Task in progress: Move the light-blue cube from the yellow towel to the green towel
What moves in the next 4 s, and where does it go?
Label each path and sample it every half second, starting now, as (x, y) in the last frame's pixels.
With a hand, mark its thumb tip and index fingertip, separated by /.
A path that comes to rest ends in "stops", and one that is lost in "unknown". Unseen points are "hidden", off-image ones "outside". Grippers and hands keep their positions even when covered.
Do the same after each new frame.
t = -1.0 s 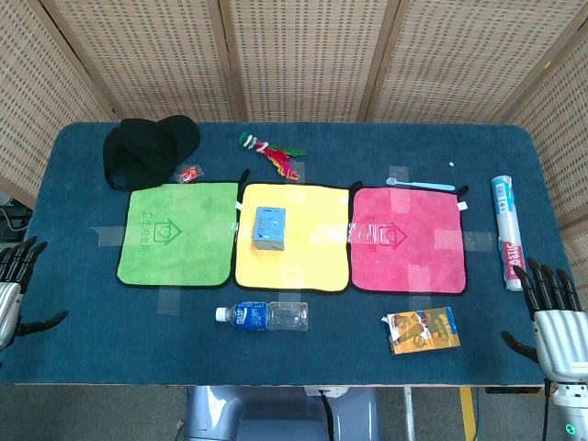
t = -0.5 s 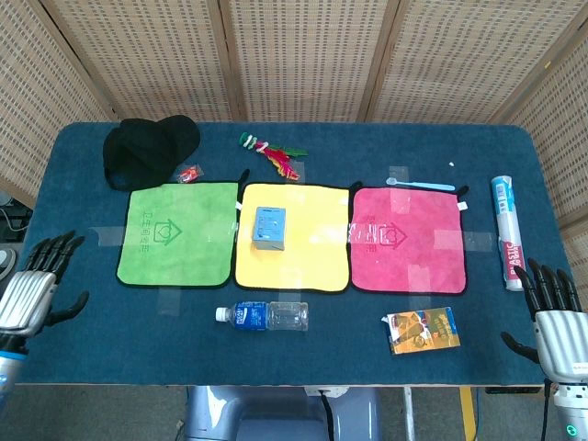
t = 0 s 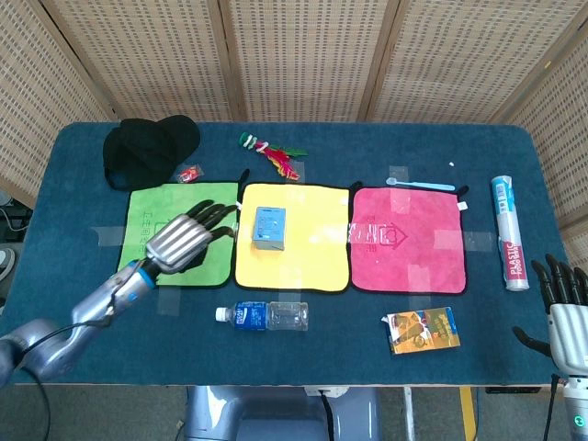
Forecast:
light-blue cube: (269, 228) (269, 228) (269, 228) (251, 229) (234, 225) (219, 219) (199, 216) (188, 216) (196, 217)
left robot hand: (232, 234)/(236, 207) (292, 235)/(310, 220) (284, 245)/(305, 234) (265, 244)/(283, 233) (249, 241)/(267, 229) (233, 236)/(250, 224) (213, 233)/(227, 219) (198, 231)/(211, 215) (194, 230)/(218, 189)
right robot hand: (514, 329)/(533, 262) (526, 325)/(549, 259) (529, 325)/(553, 260) (527, 327)/(551, 261) (527, 327)/(551, 261) (526, 327)/(550, 261) (523, 328)/(545, 261) (517, 329)/(539, 262) (515, 330)/(535, 262)

